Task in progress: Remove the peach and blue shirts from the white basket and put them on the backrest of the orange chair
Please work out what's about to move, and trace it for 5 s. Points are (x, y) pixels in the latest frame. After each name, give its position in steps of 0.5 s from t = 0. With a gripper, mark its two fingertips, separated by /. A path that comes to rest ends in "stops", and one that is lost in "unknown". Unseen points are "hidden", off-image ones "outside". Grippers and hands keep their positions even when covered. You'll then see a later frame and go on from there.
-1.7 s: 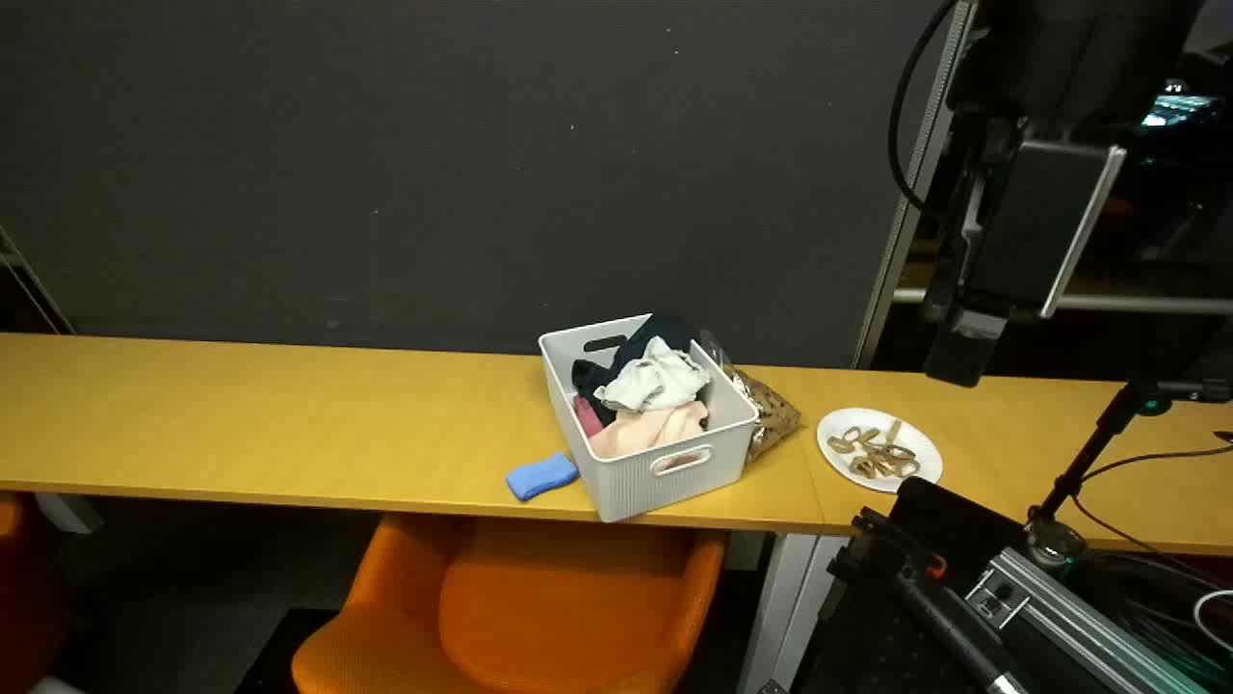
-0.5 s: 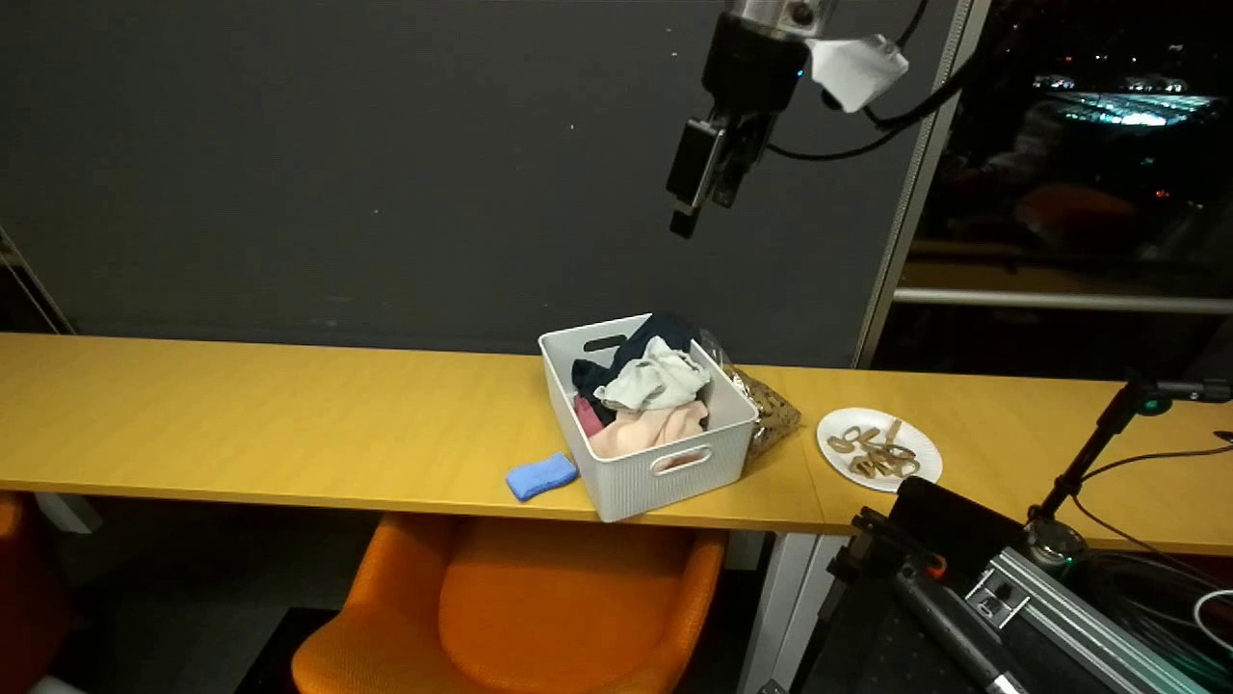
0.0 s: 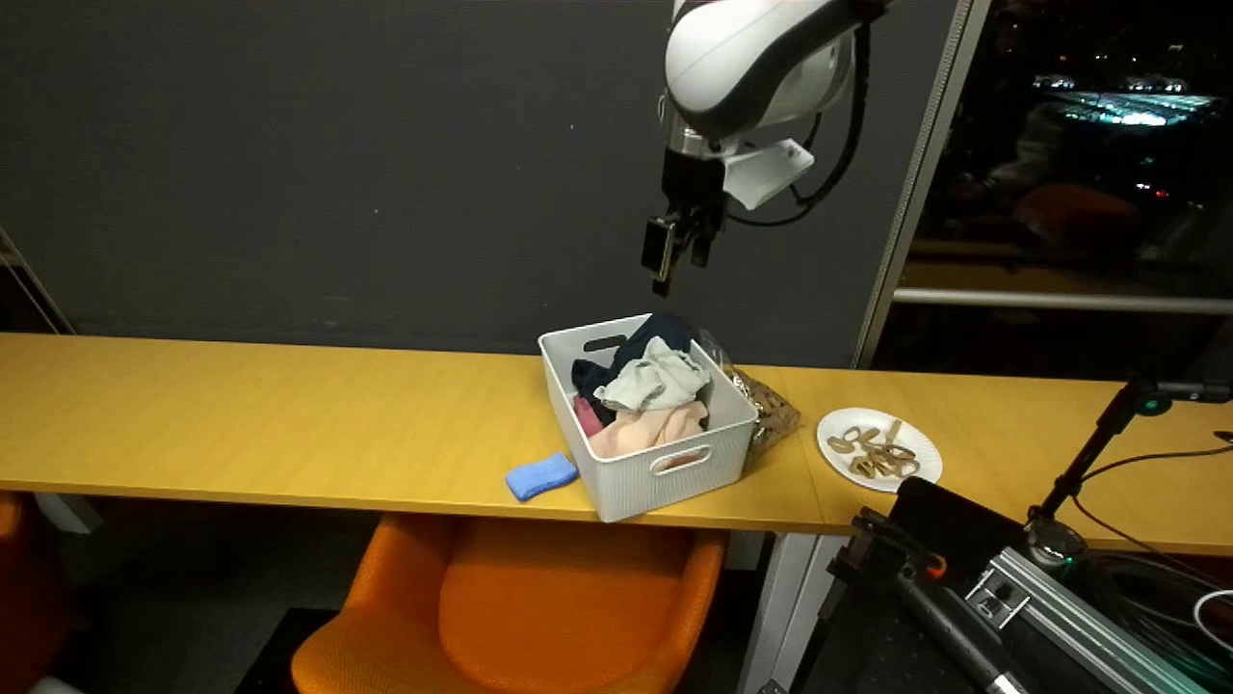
light grey garment: (653, 380) (653, 380) (653, 380) (653, 382) (654, 384) (656, 386) (654, 388) (652, 389) (649, 385) (642, 373) (636, 362)
gripper: (698, 263)/(663, 290) (680, 314)/(648, 343) (670, 343)/(639, 374) (669, 357)/(639, 389) (652, 367)/(624, 399) (659, 386)/(635, 419) (659, 399)/(636, 433) (664, 409)/(643, 440) (657, 421)/(647, 436) (640, 415)/(640, 416) (631, 367)/(630, 368)

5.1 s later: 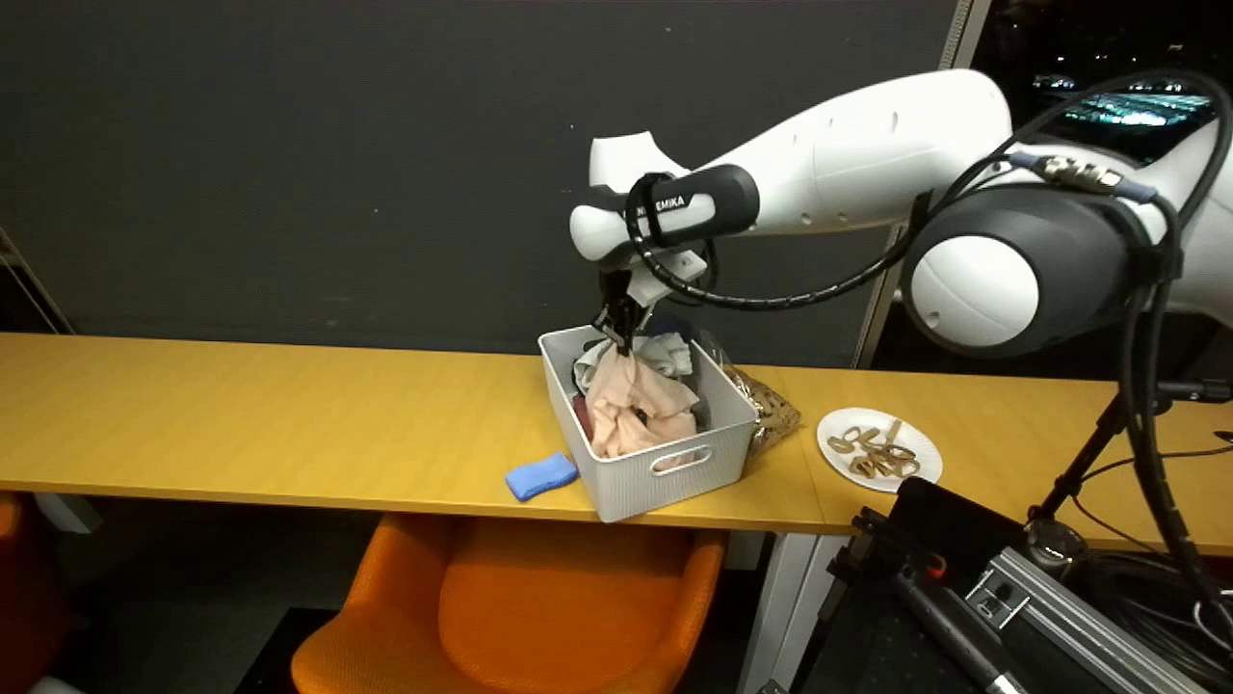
peach shirt: (636, 407) (613, 397) (569, 416) (532, 439) (525, 476) (518, 513) (504, 562) (489, 614) (473, 657) (475, 669) (507, 677)
light grey garment: (634, 359) (598, 361) (600, 363) (601, 364) (601, 364) (601, 364) (601, 364) (601, 364) hidden hidden hidden
gripper: (627, 351)/(626, 352) (612, 310)/(611, 311) (577, 294)/(576, 295) (519, 353)/(518, 355) (476, 383)/(476, 384) (494, 423)/(493, 424) (496, 487)/(496, 488) (460, 545)/(461, 547) (408, 616)/(410, 618) (354, 653)/(366, 662) (305, 623)/(341, 663)

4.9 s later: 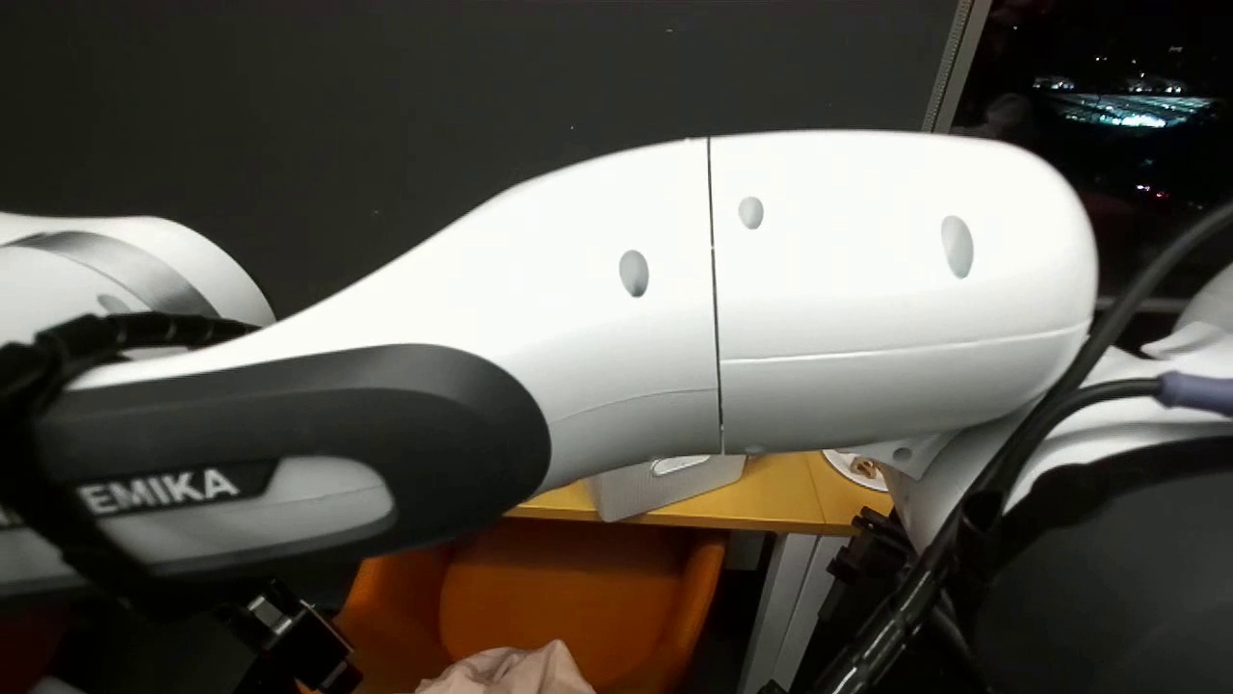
gripper: (317, 651)/(351, 679) (336, 470)/(363, 526) (466, 287)/(470, 330) (589, 224)/(576, 254) (645, 274)/(617, 297) (660, 322)/(626, 343) (657, 337)/(623, 358) (642, 356)/(607, 377) (640, 358)/(604, 378) (646, 362)/(610, 382) (646, 372)/(626, 383)

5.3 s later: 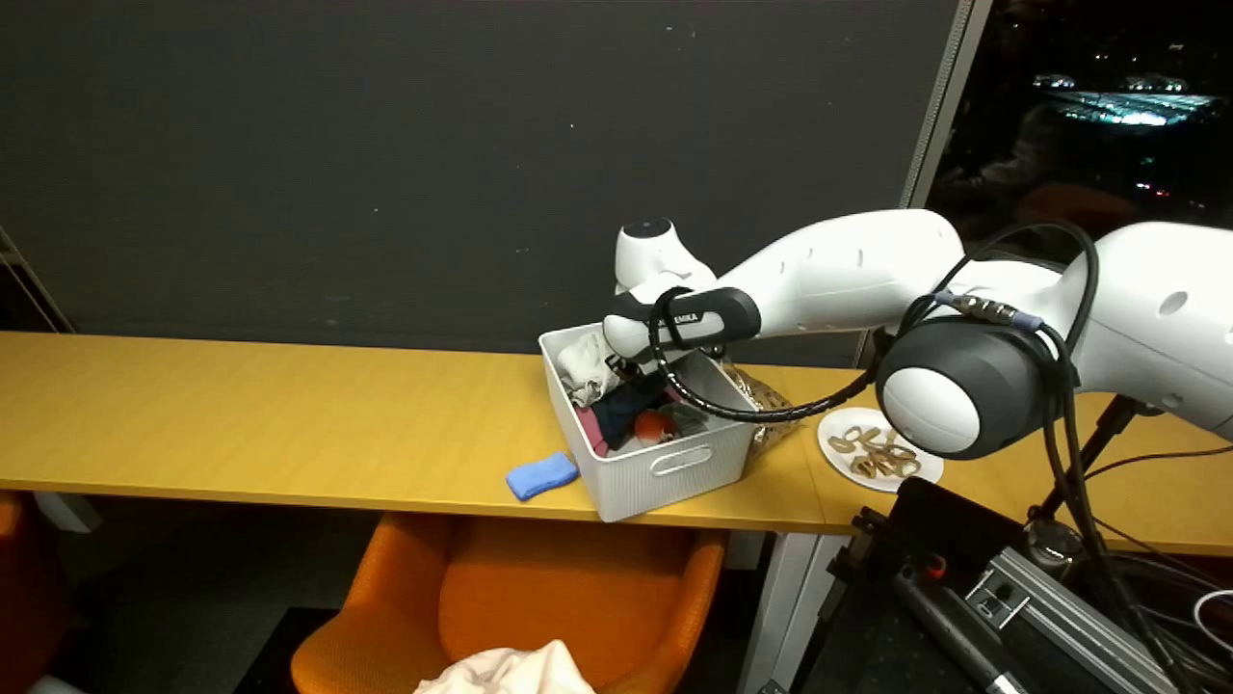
navy blue shirt: (642, 374) (642, 377) (642, 380) (642, 381) (642, 380) (641, 377) (635, 365) (613, 379) (585, 403) (575, 427) (565, 493)
gripper: (643, 377)/(633, 383) (664, 386)/(635, 402) (660, 389)/(633, 404) (653, 402)/(647, 406) (655, 393)/(655, 393) (671, 346)/(670, 346) (635, 314)/(634, 314) (567, 329)/(567, 330) (526, 351)/(525, 351) (514, 412)/(514, 413) (446, 551)/(446, 552)

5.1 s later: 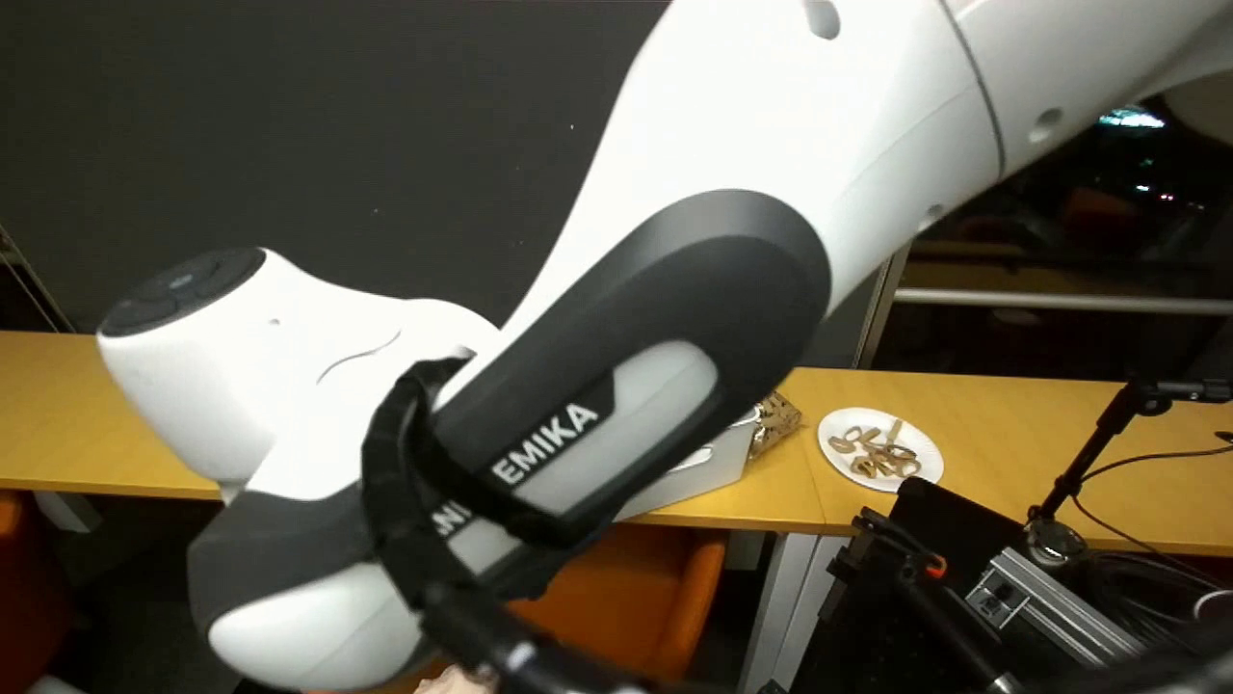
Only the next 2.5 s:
peach shirt: (507, 677) hidden hidden (473, 673) stops
navy blue shirt: (562, 511) (570, 528) hidden hidden (575, 580) (576, 580)
gripper: (421, 604)/(421, 605) outside outside outside (540, 420)/(507, 524) (631, 224)/(588, 271)

